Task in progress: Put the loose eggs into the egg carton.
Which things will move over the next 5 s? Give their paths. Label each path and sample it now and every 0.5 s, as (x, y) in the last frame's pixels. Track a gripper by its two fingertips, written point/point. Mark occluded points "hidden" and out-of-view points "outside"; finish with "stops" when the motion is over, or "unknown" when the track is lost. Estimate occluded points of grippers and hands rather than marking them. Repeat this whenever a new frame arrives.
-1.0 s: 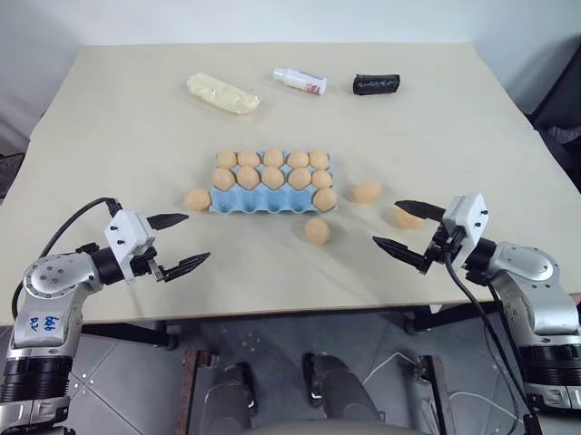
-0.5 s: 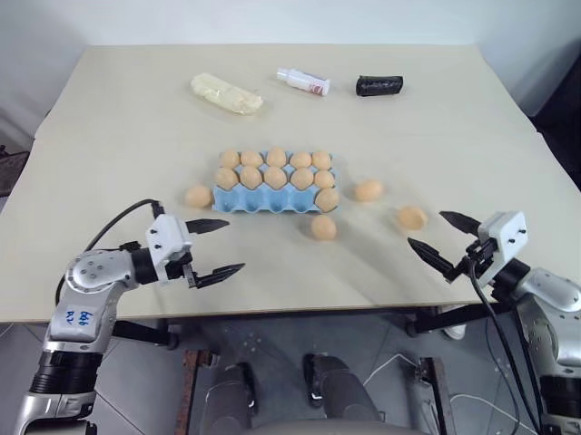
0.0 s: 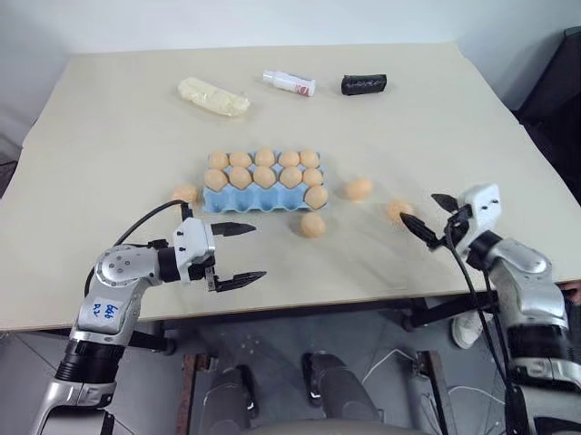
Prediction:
brown egg: (399, 212) (396, 207) (330, 175) (312, 186) (294, 198) (288, 197) (285, 197) (280, 197) (284, 197) (288, 197) (290, 198)
brown egg: (359, 188) (355, 186) (351, 185) (357, 186) (362, 187) (353, 186) (351, 186) (341, 168) (312, 180) (282, 192) (263, 199)
brown egg: (185, 195) (176, 187) (170, 187) (177, 189) (183, 191) (175, 189) (171, 191) (166, 196) (170, 194) (175, 192) (177, 191)
left gripper: (257, 228)/(267, 273) (243, 230)/(259, 271) (177, 228)/(206, 256) (196, 222)/(223, 253) (215, 217)/(241, 250) (236, 213)/(257, 248) (226, 220)/(250, 254) (196, 224)/(225, 253) (204, 223)/(231, 254) (212, 223)/(238, 255) (221, 220)/(244, 254)
right gripper: (431, 195)/(399, 214) (403, 198)/(382, 208) (334, 163)/(317, 182) (357, 178)/(335, 202) (380, 193)/(354, 221) (401, 188)/(371, 213) (362, 169)/(336, 188) (349, 158)/(327, 175) (352, 183)/(331, 207) (356, 208)/(336, 238) (379, 237)/(357, 269)

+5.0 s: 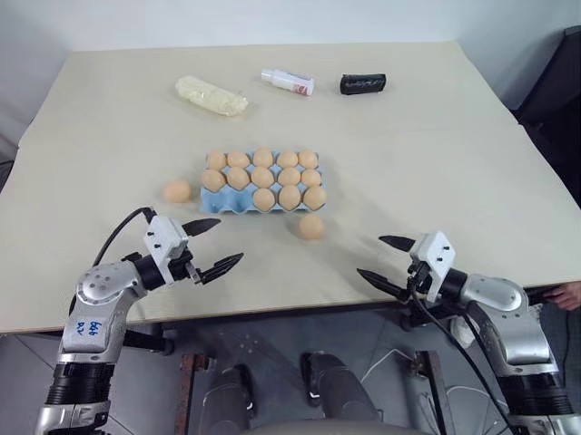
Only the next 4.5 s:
brown egg: (311, 227) (314, 227) (303, 227) (232, 179) (236, 197) (231, 199) (238, 199) (245, 198) stops
brown egg: (177, 191) (180, 190) (175, 192) (169, 194) (172, 193) (169, 194) (177, 192) (184, 188) (200, 187) (221, 185)
left gripper: (221, 220)/(244, 254) (215, 225)/(238, 257) (193, 228)/(221, 259) (172, 235)/(204, 260) (167, 236)/(201, 259) (124, 233)/(164, 247) (143, 208)/(181, 222) (174, 177)/(208, 190) (198, 176)/(223, 190) (225, 173)/(242, 187)
right gripper: (379, 237)/(357, 269) (322, 210)/(301, 240) (306, 214)/(290, 234) (237, 168)/(220, 189) (249, 165)/(228, 200) (339, 213)/(322, 250) (338, 209)/(321, 246) (337, 205)/(317, 243) (338, 203)/(318, 240) (340, 201)/(319, 237)

